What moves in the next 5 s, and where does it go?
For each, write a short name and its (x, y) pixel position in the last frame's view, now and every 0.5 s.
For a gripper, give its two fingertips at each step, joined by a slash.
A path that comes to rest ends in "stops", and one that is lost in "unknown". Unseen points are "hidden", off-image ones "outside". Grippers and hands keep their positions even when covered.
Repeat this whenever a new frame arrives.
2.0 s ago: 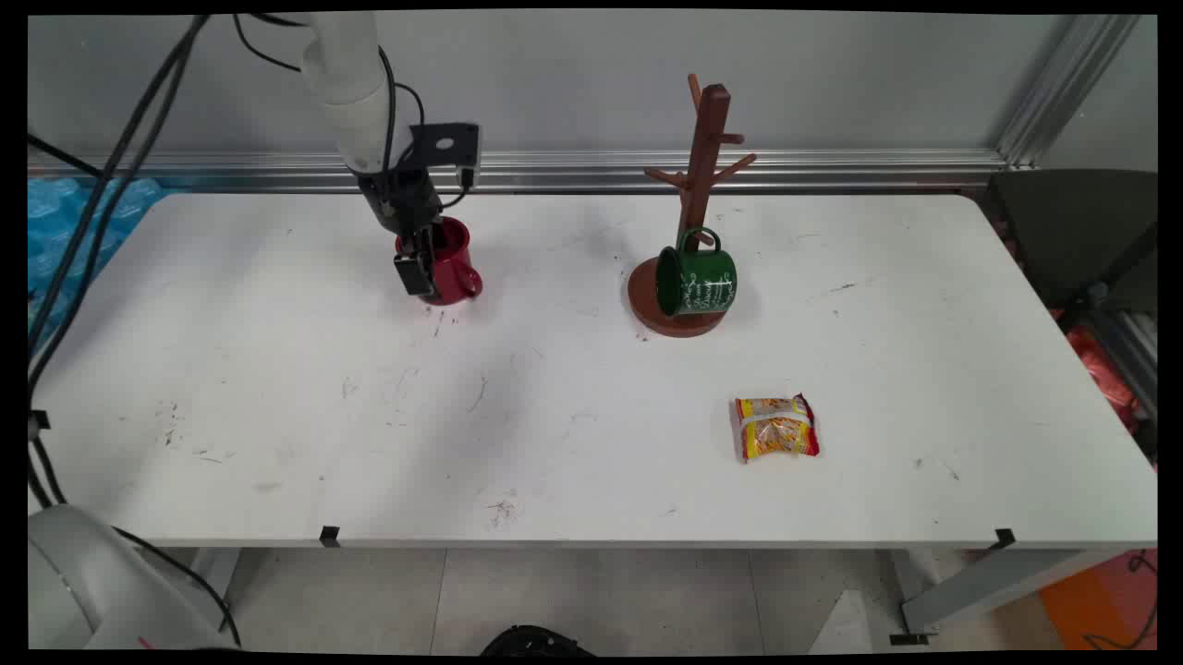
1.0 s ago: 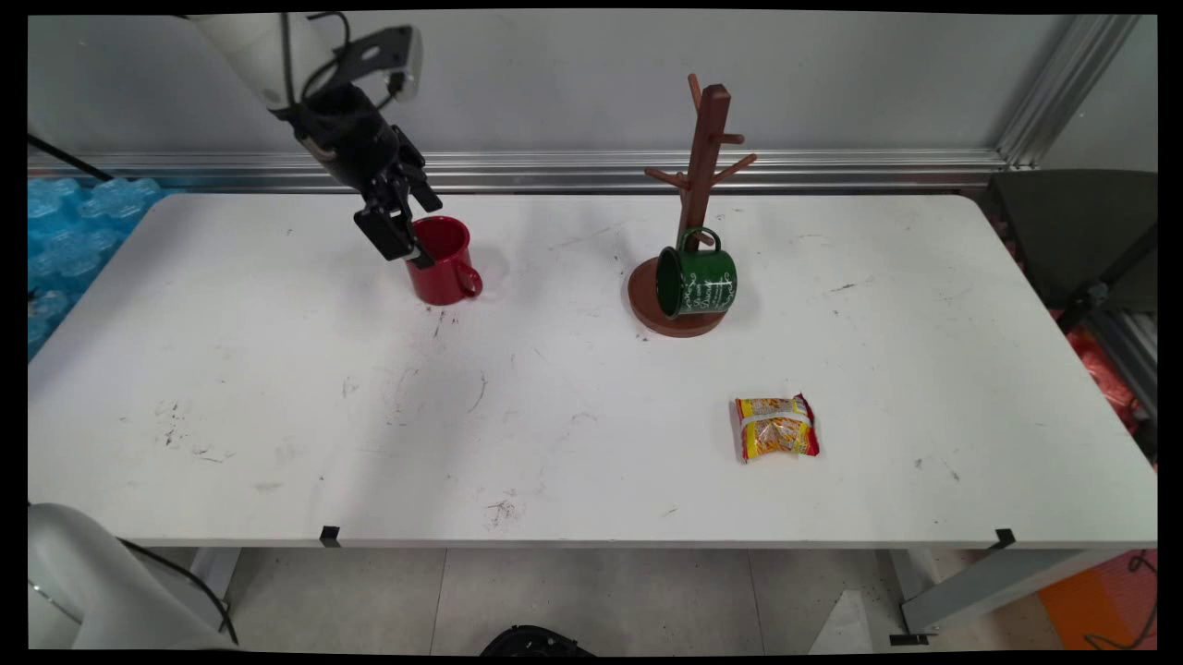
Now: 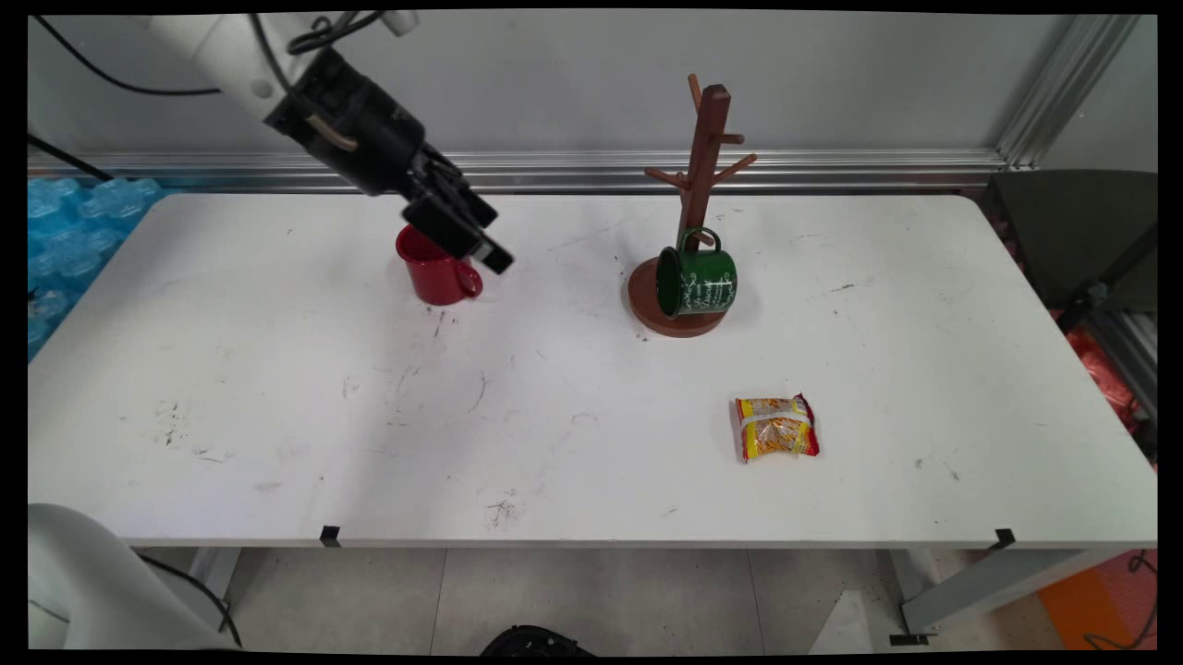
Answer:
black robot gripper: (505, 266)/(492, 218) (584, 260)/(558, 226) (644, 270)/(616, 249) (686, 282)/(658, 272) (715, 289)/(683, 281) (731, 295)/(698, 288) (721, 290)/(710, 288) (724, 288)/(712, 288) (729, 286)/(716, 286) (731, 281)/(718, 283) (737, 281)/(725, 283)

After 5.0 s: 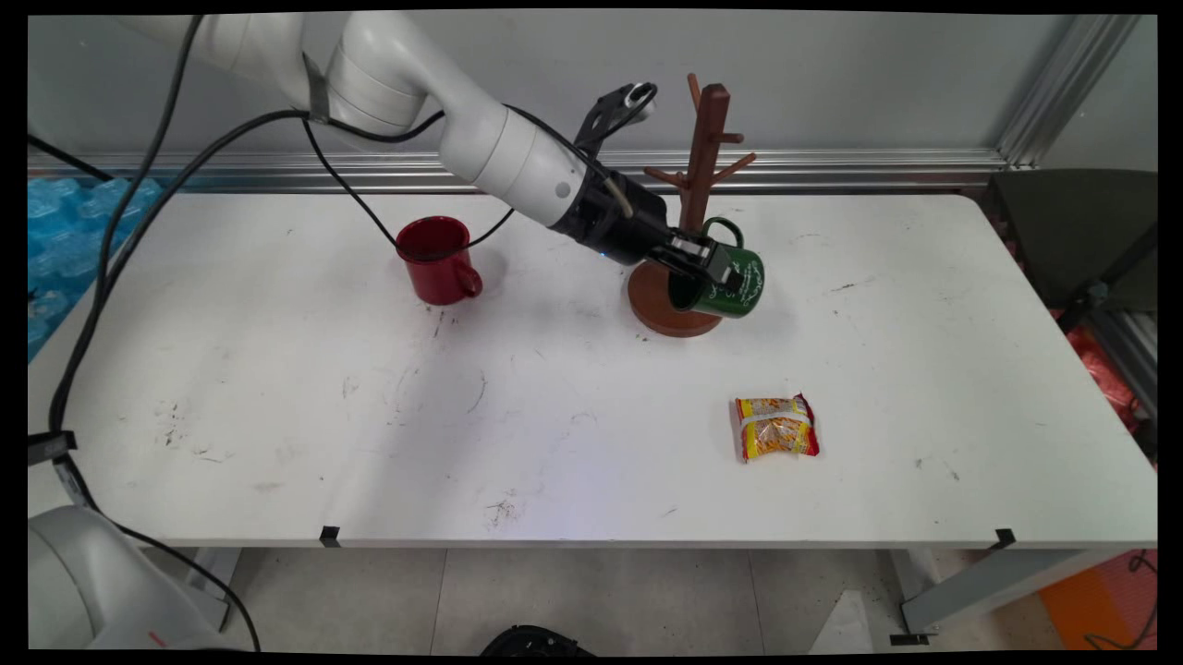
green patterned mug: (717, 277) (713, 281) (671, 283) (602, 277) (532, 272) (480, 268) (454, 286) (442, 303) (431, 320) (420, 337) (425, 342)
black robot gripper: (737, 281)/(725, 283) (731, 288)/(718, 288) (688, 294)/(675, 294) (612, 293)/(604, 289) (536, 292)/(532, 284) (477, 294)/(477, 286) (444, 311)/(446, 304) (429, 328)/(431, 321) (416, 345)/(419, 337) (404, 361)/(408, 354) (400, 368)/(412, 353)

